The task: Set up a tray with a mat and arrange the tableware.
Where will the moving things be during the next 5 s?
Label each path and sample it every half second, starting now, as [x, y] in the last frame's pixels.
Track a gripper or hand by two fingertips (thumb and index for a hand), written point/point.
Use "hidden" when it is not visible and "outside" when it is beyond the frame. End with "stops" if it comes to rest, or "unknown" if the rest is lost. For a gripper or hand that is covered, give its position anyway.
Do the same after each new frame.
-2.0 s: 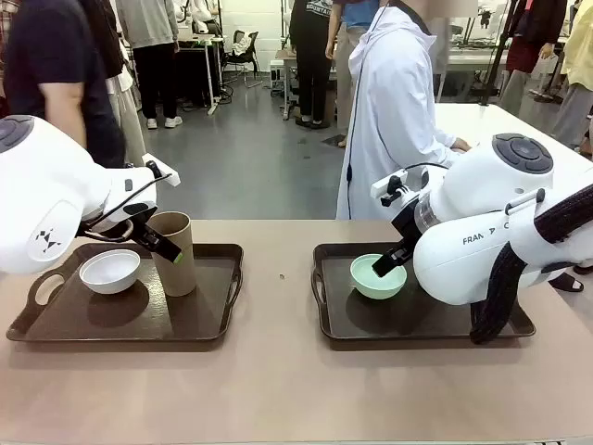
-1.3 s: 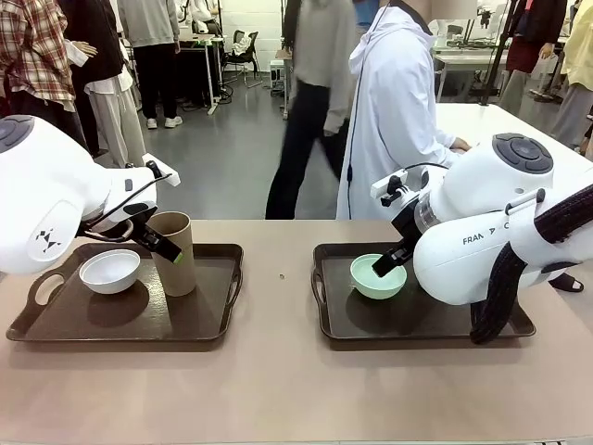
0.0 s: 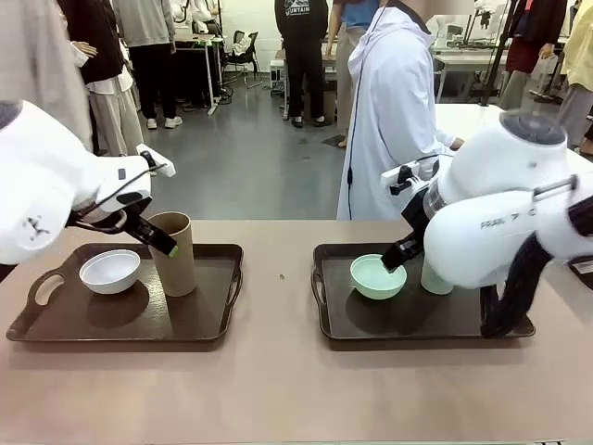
beige cloth mat: hidden hidden [473, 138] [467, 144] [461, 145] [435, 161] [411, 174] [386, 186] [396, 196] [403, 200] [403, 201]
hand on the left: outside outside [482, 134]/[487, 142] [471, 143]/[479, 153] [457, 146]/[461, 151] [423, 159]/[426, 166] [388, 166]/[390, 174] [353, 173]/[353, 183] [362, 183]/[360, 192] [366, 189]/[365, 197] [366, 189]/[364, 197]
hand on the right: [461, 144]/[467, 148] [463, 140]/[469, 145] [469, 130]/[478, 135] [464, 131]/[473, 140] [460, 133]/[467, 138] [439, 146]/[448, 152] [424, 160]/[432, 166] [409, 174]/[416, 180] [423, 184]/[431, 188] [431, 189]/[440, 193] [433, 190]/[442, 194]
robot's left gripper: [173, 253]/[141, 234] [128, 253]/[92, 235] [101, 262]/[64, 242] [79, 218]/[65, 230] [29, 220]/[34, 252] [21, 234]/[19, 267] [16, 236]/[14, 271] stops
robot's right gripper: [422, 250]/[388, 268] [472, 258]/[430, 281] [512, 266]/[467, 292] [525, 256]/[497, 249] [582, 275]/[570, 238] outside/[583, 246] stops

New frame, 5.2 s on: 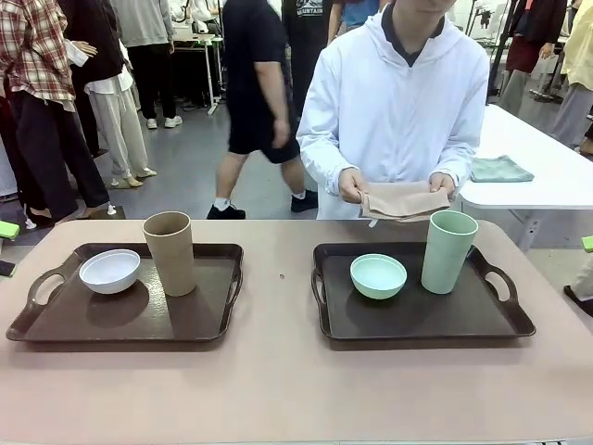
beige cloth mat: [403, 201] [393, 201] [387, 199] [380, 196] [375, 192] [375, 189] [379, 196] stops
hand on the left: [366, 189]/[364, 197] [356, 189]/[354, 197] [352, 184]/[349, 193] [363, 164]/[363, 173] [371, 158]/[373, 165] [375, 160]/[377, 169] [385, 154]/[385, 163] [382, 150]/[381, 160] stops
hand on the right: [434, 190]/[443, 195] [422, 188]/[431, 192] [414, 188]/[423, 192] [410, 195]/[413, 205] [401, 183]/[398, 192] [394, 160]/[389, 166] [397, 155]/[399, 164] [393, 150]/[393, 159] [388, 145]/[387, 153] stops
robot's left gripper: [17, 237]/[15, 271] [17, 237]/[15, 271] [20, 229]/[17, 262] [53, 147]/[36, 174] [165, 159]/[125, 167] [232, 182]/[188, 183] [215, 174]/[170, 176] [248, 153]/[204, 156] [288, 178]/[244, 180] [306, 182]/[262, 184] [317, 189]/[273, 192]
robot's right gripper: outside/[585, 248] outside/[586, 248] outside/[585, 245] outside [578, 197]/[571, 202] [567, 222]/[567, 229] [566, 217]/[567, 224] [518, 204]/[526, 224] [502, 214]/[519, 237] [494, 215]/[512, 238] [483, 224]/[503, 248]

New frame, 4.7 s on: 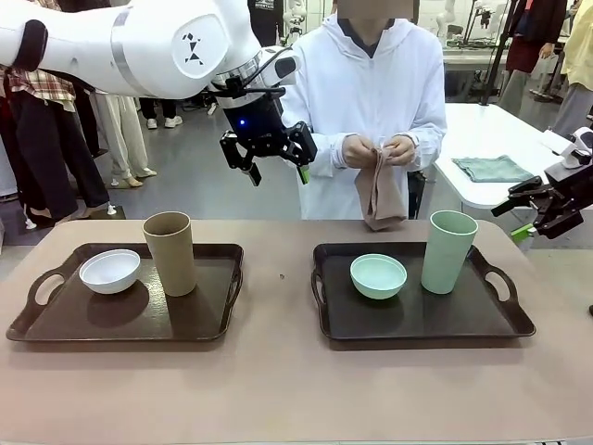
beige cloth mat: [380, 191] [381, 193] [388, 187] [396, 181] [392, 173] [372, 161] [372, 176] [372, 184] [372, 187] [374, 190] [374, 181]
hand on the left: [375, 147]/[376, 157] [380, 150]/[381, 160] outside outside outside [357, 88]/[357, 99] [380, 114]/[375, 125] [385, 115]/[380, 131] [381, 132]/[377, 140] outside [310, 131]/[307, 136]
hand on the right: [385, 145]/[384, 153] [392, 147]/[388, 156] [430, 149]/[431, 157] [469, 151]/[474, 158] [457, 161]/[463, 171] [420, 175]/[428, 191] [394, 135]/[389, 145] [388, 133]/[381, 142] [384, 134]/[378, 142] [387, 143]/[380, 151] [424, 142]/[425, 150]
robot's left gripper: [305, 182]/[261, 184] [327, 198]/[281, 202] [335, 228]/[291, 228] [343, 240]/[300, 239] [348, 242]/[305, 242] [357, 241]/[315, 244] [356, 245]/[313, 247] [366, 263]/[324, 263] [370, 276]/[329, 273] [365, 274]/[335, 273] [353, 276]/[343, 276]
robot's right gripper: [495, 215]/[512, 238] [473, 231]/[493, 256] [459, 228]/[474, 252] [444, 234]/[457, 258] [438, 240]/[452, 264] [441, 239]/[454, 262] [439, 240]/[452, 264] [433, 244]/[447, 268] [422, 250]/[437, 273] [419, 261]/[422, 267] [419, 258]/[426, 270]

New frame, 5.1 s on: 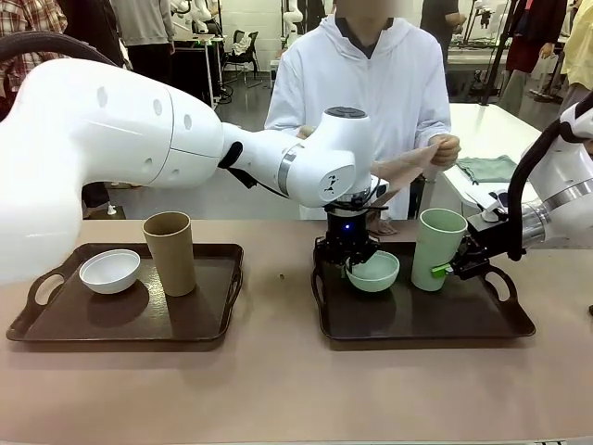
mint green bowl: [372, 271] [375, 271] [375, 238] [378, 198] [382, 188] [383, 193] [383, 193] [383, 193] [383, 193] [383, 199] [385, 229]
tall mint green cup: [435, 248] [439, 247] [461, 215] [491, 174] [501, 153] [500, 157] [500, 157] [500, 157] [500, 157] [497, 166] [480, 208]
beige cloth mat: [373, 179] [380, 154] [380, 143] [381, 167] [391, 202] [412, 236] [416, 272] [416, 302] stops
hand on the left: [310, 131]/[307, 136] [296, 106]/[298, 114] [292, 84]/[293, 93] [295, 114]/[293, 123] [309, 160]/[305, 169] [309, 222]/[306, 230] [322, 285]/[322, 293] [320, 273]/[311, 300] [314, 237]/[306, 247] [313, 231]/[308, 239] [329, 214]/[324, 221]
hand on the right: [433, 142]/[436, 149] [473, 103]/[465, 110] [477, 72]/[471, 80] [476, 76]/[470, 84] outside [532, 217]/[531, 228] [541, 278]/[546, 285] [514, 278]/[532, 299] [465, 235]/[476, 242] [445, 226]/[453, 230] [393, 204]/[399, 212]
robot's left gripper: [351, 276]/[345, 276] [351, 272]/[350, 272] [345, 237]/[343, 237] [349, 198]/[347, 198] [349, 193]/[347, 193] [350, 195]/[348, 195] [350, 195]/[348, 195] [350, 195]/[348, 195] [350, 195]/[348, 195] [350, 199]/[348, 199] [357, 235]/[355, 235]
robot's right gripper: [420, 264]/[421, 266] [420, 252]/[433, 273] [439, 216]/[455, 238] [467, 177]/[485, 203] [471, 163]/[490, 191] [471, 165]/[489, 193] [471, 165]/[489, 193] [471, 165]/[489, 193] [471, 165]/[489, 193] [470, 170]/[488, 198] [454, 217]/[471, 243]

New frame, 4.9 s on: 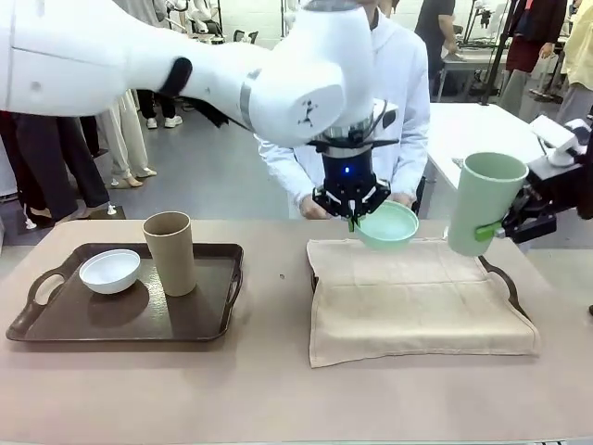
mint green bowl: [385, 224] [383, 247] [383, 248] [378, 263] [380, 269] [378, 274] stops
tall mint green cup: [484, 203] [466, 230] [466, 232] [458, 248] [451, 256] [449, 260] stops
teal cloth mat: [493, 170] [493, 170] [493, 170] [493, 170] [493, 170] [493, 170] [493, 170] [493, 170] [490, 167] [484, 162] [478, 156]
hand on the left: [329, 214]/[324, 221] outside [307, 219]/[302, 225] outside outside outside [417, 199]/[412, 208] [465, 176]/[461, 186] [492, 172]/[488, 182] [494, 166]/[490, 176] [497, 160]/[492, 170]
hand on the right: [390, 201]/[396, 210] [407, 217]/[412, 224] [410, 218]/[415, 224] [403, 219]/[409, 225] [386, 217]/[393, 223] [396, 200]/[398, 208] [410, 178]/[413, 184] [433, 157]/[442, 156] [453, 149]/[463, 146] [459, 142]/[468, 142] [464, 135]/[473, 138]
robot's left gripper: [356, 228]/[354, 228] [356, 251]/[354, 252] [356, 252]/[354, 252] [352, 268]/[351, 269] [354, 272]/[353, 272] [357, 278]/[350, 279] [363, 277]/[346, 278] [364, 261]/[325, 263] [351, 228]/[305, 226] [319, 195]/[269, 190] [303, 173]/[251, 166]
robot's right gripper: [457, 210]/[475, 236] [443, 235]/[459, 260] [443, 237]/[459, 262] [435, 252]/[453, 275] [430, 261]/[447, 283] [429, 264]/[446, 287] [434, 265]/[452, 291] [468, 250]/[485, 276] [513, 232]/[517, 250] [542, 211]/[523, 225] [568, 190]/[537, 209]

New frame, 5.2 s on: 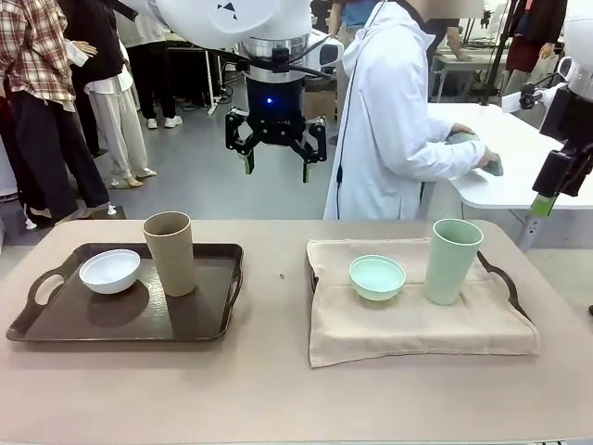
teal cloth mat: [475, 154] [457, 155] [441, 162] [372, 173] [296, 171] [221, 169] [192, 179] [168, 187] [154, 193] [152, 198] [149, 199]
hand on the left: [498, 158]/[493, 168] [462, 158]/[458, 164] [428, 162]/[424, 169] [347, 158]/[344, 168] [279, 152]/[275, 158] [212, 146]/[206, 148] [180, 155]/[171, 158] [149, 163]/[139, 166] [129, 170]/[118, 175] [122, 179]/[111, 184] [120, 179]/[108, 184]
hand on the right: [466, 133]/[475, 136] [447, 135]/[455, 138] [441, 144]/[449, 146] [391, 155]/[398, 160] [318, 155]/[323, 165] [245, 156]/[247, 170] [218, 166]/[223, 181] [198, 172]/[205, 186] [187, 176]/[197, 188] [183, 182]/[195, 193] [181, 181]/[192, 193]
robot's left gripper: [304, 179]/[253, 171] [305, 180]/[254, 172] [305, 179]/[254, 172] [305, 179]/[254, 172] [288, 171]/[236, 165] [160, 153]/[112, 164] [85, 168]/[53, 197] [15, 169]/outside [20, 174]/[1, 215] outside outside
robot's right gripper: [568, 196]/[539, 214] [567, 198]/[538, 215] [567, 198]/[538, 215] [567, 198]/[538, 215] [572, 199]/[543, 216] outside/[584, 205] outside outside outside outside outside

